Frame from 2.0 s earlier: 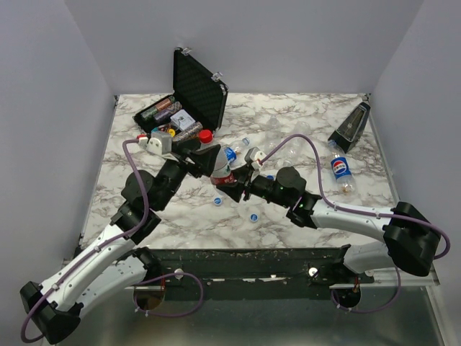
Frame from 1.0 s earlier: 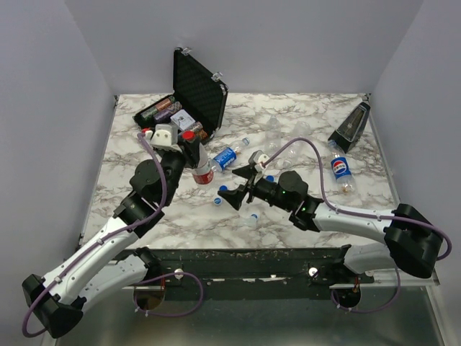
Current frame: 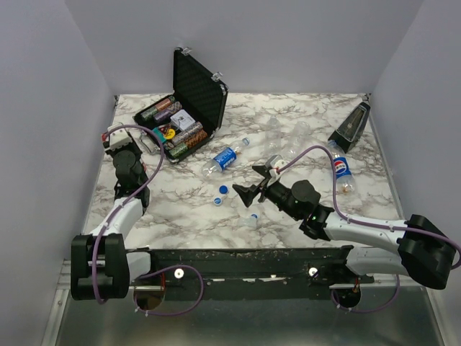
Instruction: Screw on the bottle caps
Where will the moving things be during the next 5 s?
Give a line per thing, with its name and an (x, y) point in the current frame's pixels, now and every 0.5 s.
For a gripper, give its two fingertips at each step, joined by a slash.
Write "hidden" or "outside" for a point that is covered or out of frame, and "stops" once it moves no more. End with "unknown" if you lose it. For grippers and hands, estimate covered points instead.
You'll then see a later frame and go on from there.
robot's left gripper: (115, 136)/(124, 133) (119, 139)/(127, 136) (118, 141)/(131, 136) (111, 145)/(132, 137) (103, 149)/(127, 136) (90, 140)/(115, 124) (144, 133)/(172, 134) (198, 140)/(220, 147) (219, 133)/(236, 142) (229, 144)/(241, 151) (231, 147)/(241, 153)
robot's right gripper: (234, 184)/(252, 167) (233, 184)/(251, 167) (234, 184)/(252, 167) (234, 184)/(252, 166) (234, 184)/(252, 167) (243, 174)/(263, 160) (273, 170)/(296, 166) (277, 176)/(300, 174) (275, 182)/(297, 180) stops

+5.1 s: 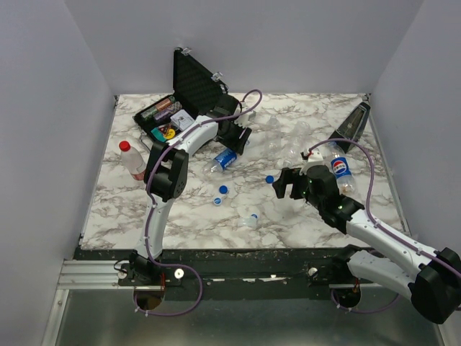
clear bottle with blue label: (226, 158) (226, 160) (224, 161) (218, 160) (210, 157) (197, 173) (191, 183) (193, 185) (194, 186) (198, 188) (211, 193)
robot's left gripper: (231, 147)/(242, 153) (232, 147)/(243, 154) (231, 151)/(242, 158) (228, 143)/(238, 152) (218, 144)/(227, 158) (202, 162)/(213, 178) (200, 166)/(210, 182) (203, 168)/(212, 185) (204, 169)/(213, 186) (206, 170)/(215, 187) (223, 180)/(229, 198)
robot's right gripper: (275, 183)/(296, 180) (274, 183)/(296, 180) (275, 183)/(296, 180) (274, 183)/(295, 180) (272, 177)/(293, 173) (264, 173)/(284, 168) (264, 178)/(278, 174) (265, 181)/(275, 177) (266, 180)/(275, 177) (267, 180)/(273, 178) (266, 173)/(272, 169)

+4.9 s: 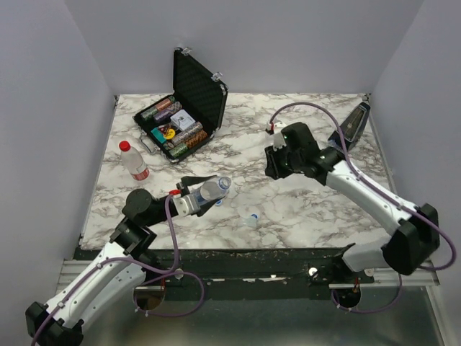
clear bottle with blue label: (207, 192) (217, 197) (220, 200) (223, 203) (223, 204) (223, 206) (223, 206) (224, 207) (225, 207) (225, 204) (225, 200)
blue bottle cap: hidden (265, 179) (258, 188) (251, 196) (246, 198) (245, 199) (244, 200) (244, 200) (244, 200) (243, 194) (241, 189)
robot's left gripper: (219, 178)/(226, 195) (229, 185)/(234, 203) (232, 191)/(236, 208) (233, 193)/(236, 210) (233, 194)/(236, 211) (234, 195)/(236, 213) (235, 197)/(237, 214) (236, 198)/(239, 215) (236, 199)/(238, 216) (235, 196)/(239, 212) (234, 192)/(239, 208)
robot's right gripper: (267, 173)/(273, 170) (269, 186)/(272, 179) (259, 200)/(260, 190) (251, 200)/(251, 191) (247, 202)/(247, 193) (246, 204)/(246, 195) (246, 205)/(245, 196) (247, 204)/(246, 195) (246, 204)/(246, 196) (243, 198)/(246, 190) (241, 191)/(245, 185)

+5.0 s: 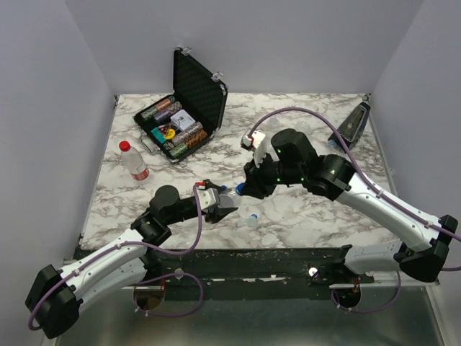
clear bottle with blue label: (225, 200) (224, 193) (223, 187) (227, 192) (230, 196) (228, 193) (225, 189) (224, 187) (227, 190) (230, 192) (228, 188)
blue bottle cap: (241, 189) (239, 181) (237, 173) (241, 177) (245, 183) (243, 179) (239, 174) (238, 170) (242, 173) (245, 176) (247, 173)
robot's left gripper: (234, 191)/(239, 207) (229, 183)/(237, 198) (228, 175)/(237, 188) (236, 180)/(243, 195) (241, 186)/(246, 202) (241, 185)/(246, 201) (233, 175)/(241, 189) (231, 174)/(240, 187) (237, 176)/(245, 191) (241, 181)/(247, 197) (237, 175)/(244, 189)
robot's right gripper: (241, 190)/(245, 184) (236, 182)/(241, 177) (234, 172)/(239, 168) (242, 180)/(245, 173) (246, 187)/(246, 179) (245, 187)/(246, 178) (239, 175)/(242, 168) (238, 172)/(242, 167) (243, 175)/(246, 168) (247, 182)/(247, 174) (246, 177)/(248, 169)

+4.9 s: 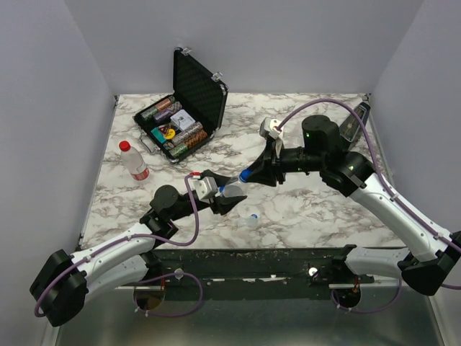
clear bottle with blue label: (230, 190) (224, 181) (213, 170) (210, 167) stops
blue bottle cap: (246, 175) (250, 169) (253, 175) hidden hidden (255, 190) stops
robot's left gripper: (239, 178)/(246, 193) (232, 169)/(241, 182) (215, 159)/(227, 169) (210, 156)/(223, 167) stops
robot's right gripper: (246, 179)/(248, 171) (250, 175)/(251, 170) (252, 175)/(256, 172) (252, 189)/(255, 187) (252, 193)/(263, 187) (252, 191)/(261, 185) stops

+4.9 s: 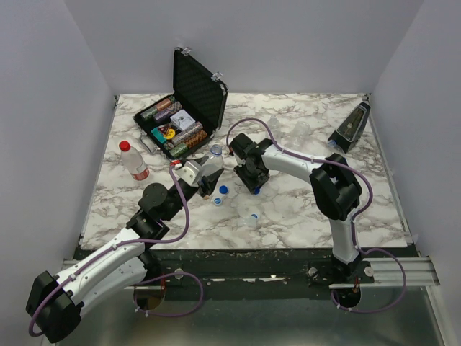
clear bottle with blue label: (210, 167) (210, 167) (217, 169) (230, 183) (232, 190) (233, 194) (233, 195) (233, 196) (234, 197) stops
blue bottle cap: (256, 190) (256, 190) hidden (269, 168) (260, 177) (255, 184) (254, 186) stops
robot's left gripper: (210, 157)/(223, 167) (211, 157)/(223, 167) (221, 159)/(232, 173) (237, 175)/(242, 191) (241, 184)/(244, 201) (242, 186)/(244, 203) (242, 187)/(244, 204) (243, 188)/(245, 205) (244, 190)/(245, 206) stops
robot's right gripper: (252, 192)/(259, 187) (253, 191)/(258, 187) (257, 176)/(262, 172) (268, 171)/(272, 165) (259, 182)/(261, 175) (256, 186)/(257, 179) (256, 189)/(257, 183) stops

